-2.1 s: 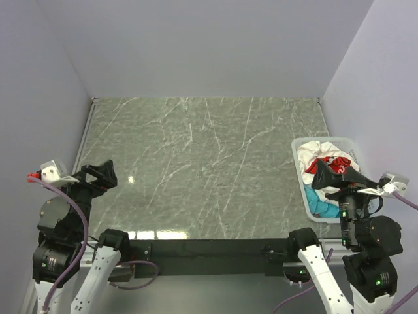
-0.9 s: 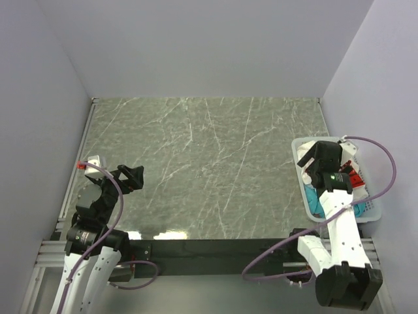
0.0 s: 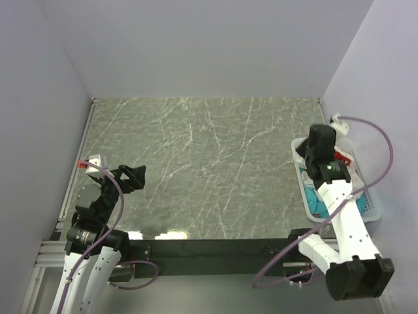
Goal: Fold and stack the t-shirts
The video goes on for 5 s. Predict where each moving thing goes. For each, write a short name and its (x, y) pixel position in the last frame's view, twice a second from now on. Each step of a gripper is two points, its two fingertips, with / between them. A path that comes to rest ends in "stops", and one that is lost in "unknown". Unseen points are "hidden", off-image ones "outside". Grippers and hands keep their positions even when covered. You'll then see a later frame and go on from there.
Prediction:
white t-shirt with red Coca-Cola print: (330, 167) (219, 125) (179, 172) (176, 181) (176, 181) (175, 181) (172, 169) (169, 167) (171, 161) (176, 149) (193, 136)
robot's left gripper: (124, 168)/(144, 166) (125, 168)/(146, 165) (127, 171)/(147, 166) (145, 182)/(160, 172) (161, 200)/(178, 190) (175, 185)/(175, 185) (177, 130)/(177, 130) (170, 131)/(170, 131) (157, 153)/(157, 153) (157, 154)/(157, 154) (127, 44)/(127, 44)
robot's right gripper: (305, 145)/(305, 145) (219, 82)/(219, 82) (211, 156)/(221, 154) (214, 171)/(225, 166) (212, 180)/(223, 175) (211, 182)/(222, 177) (212, 180)/(224, 175) (209, 175)/(221, 168) (208, 161)/(219, 156) (212, 157)/(212, 157) (247, 78)/(247, 78)

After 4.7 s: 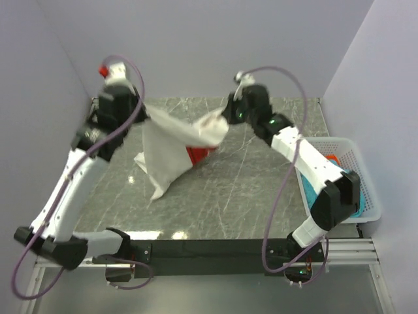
white t-shirt with red Coca-Cola print: (178, 144) (206, 128) (201, 166) (197, 172) (196, 168) (197, 159) (197, 159) (197, 159) (197, 159) (198, 149) (193, 134)
robot's left gripper: (145, 107)/(145, 107) (129, 78)/(129, 78) (130, 167)/(130, 167) (115, 165)/(115, 165) (110, 158)/(110, 158) (113, 158)/(113, 158) (116, 159)/(116, 159) (117, 159)/(117, 159) (117, 159)/(117, 159) (108, 135)/(108, 135) (44, 63)/(44, 63)
robot's right gripper: (222, 114)/(222, 114) (252, 108)/(252, 108) (240, 186)/(252, 185) (243, 185)/(253, 186) (245, 164)/(254, 167) (252, 141)/(259, 144) (253, 178)/(263, 181) (250, 178)/(257, 180) (254, 179)/(254, 179) (278, 115)/(278, 115) (341, 74)/(341, 74)

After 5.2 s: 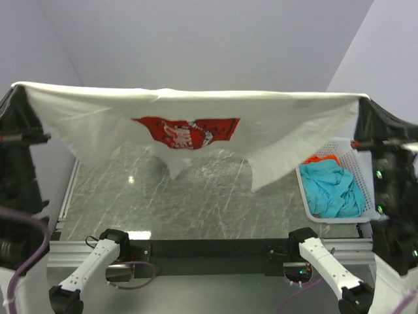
white t-shirt with red Coca-Cola print: (191, 128) (194, 153) (199, 157) (193, 154) (192, 160) (201, 172) (199, 161) stops
robot's left gripper: (19, 81)/(19, 81) (66, 75)/(66, 75) (116, 75)/(116, 75) (69, 49)/(69, 49) (32, 82)/(32, 82) (121, 66)/(121, 66) (143, 92)/(143, 92) (142, 91)/(149, 90) (115, 122)/(134, 114) (106, 166)/(126, 156) (103, 167)/(122, 156)
robot's right gripper: (363, 92)/(363, 92) (322, 92)/(322, 92) (284, 101)/(284, 101) (323, 80)/(323, 80) (354, 116)/(354, 116) (294, 104)/(294, 104) (272, 116)/(272, 116) (272, 108)/(275, 108) (221, 134)/(230, 131) (169, 218)/(172, 207) (168, 223)/(170, 216)

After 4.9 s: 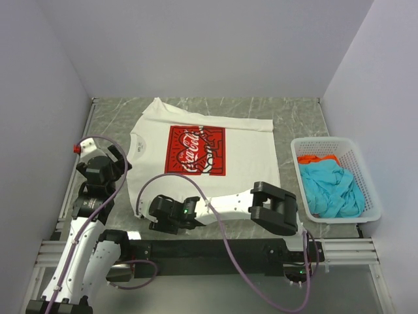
robot's left gripper: (103, 167)/(122, 156) (103, 166)/(122, 155) (108, 166)/(127, 156) (133, 171)/(147, 161) (148, 176)/(157, 172) (152, 177)/(157, 175) (156, 174)/(156, 174) (148, 194)/(148, 194) (145, 219)/(146, 218) (137, 202)/(143, 197) (133, 168)/(138, 164)
robot's right gripper: (167, 226)/(170, 215) (171, 205)/(171, 205) (175, 178)/(181, 172) (190, 175)/(198, 168) (213, 176)/(223, 170) (217, 179)/(226, 173) (218, 177)/(228, 171) (215, 182)/(224, 175) (205, 189)/(213, 182) (180, 209)/(184, 202) (173, 225)/(174, 218)

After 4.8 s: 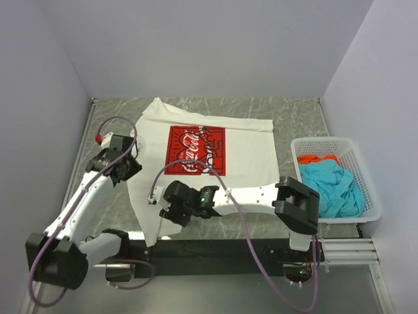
white t-shirt with red Coca-Cola print: (197, 165) (197, 165) (199, 169) (198, 169) (198, 169) (198, 169) (198, 172) (199, 181) (199, 181) (199, 181) (199, 189)
robot's left gripper: (133, 173)/(138, 169) (137, 169)/(143, 166) (138, 173)/(144, 169) (139, 169)/(142, 167) (132, 162)/(144, 157) (143, 179)/(154, 173) (142, 188)/(149, 183) (140, 195)/(149, 187) (144, 157)/(155, 151) (142, 170)/(153, 165) (143, 189)/(151, 183)
robot's right gripper: (173, 221)/(176, 214) (179, 233)/(179, 226) (186, 243)/(186, 236) (190, 239)/(191, 233) (191, 212)/(194, 203) (219, 180)/(228, 176) (224, 193)/(234, 190) (231, 205)/(241, 202) (238, 154)/(248, 154) (239, 173)/(249, 173) (237, 190)/(246, 191)

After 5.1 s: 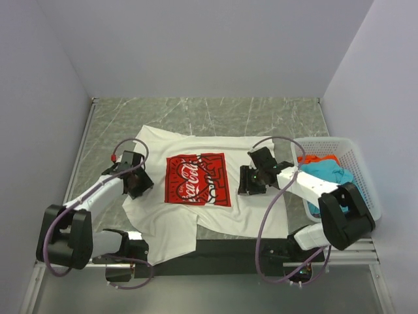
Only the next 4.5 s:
robot's left gripper: (142, 193)/(151, 186) (127, 140)/(139, 134) (134, 144)/(143, 141) (135, 144)/(144, 141) (141, 141)/(141, 141) (141, 141)/(141, 141) (141, 141)/(141, 141) (141, 142)/(141, 142) (140, 142)/(140, 142) (135, 143)/(135, 143)
robot's right gripper: (239, 192)/(249, 192) (253, 139)/(262, 139) (259, 141)/(266, 142) (258, 141)/(265, 142) (260, 136)/(269, 137) (262, 130)/(270, 133) (263, 134)/(271, 138) (265, 135)/(269, 137) (265, 133)/(265, 133) (266, 118)/(266, 118)

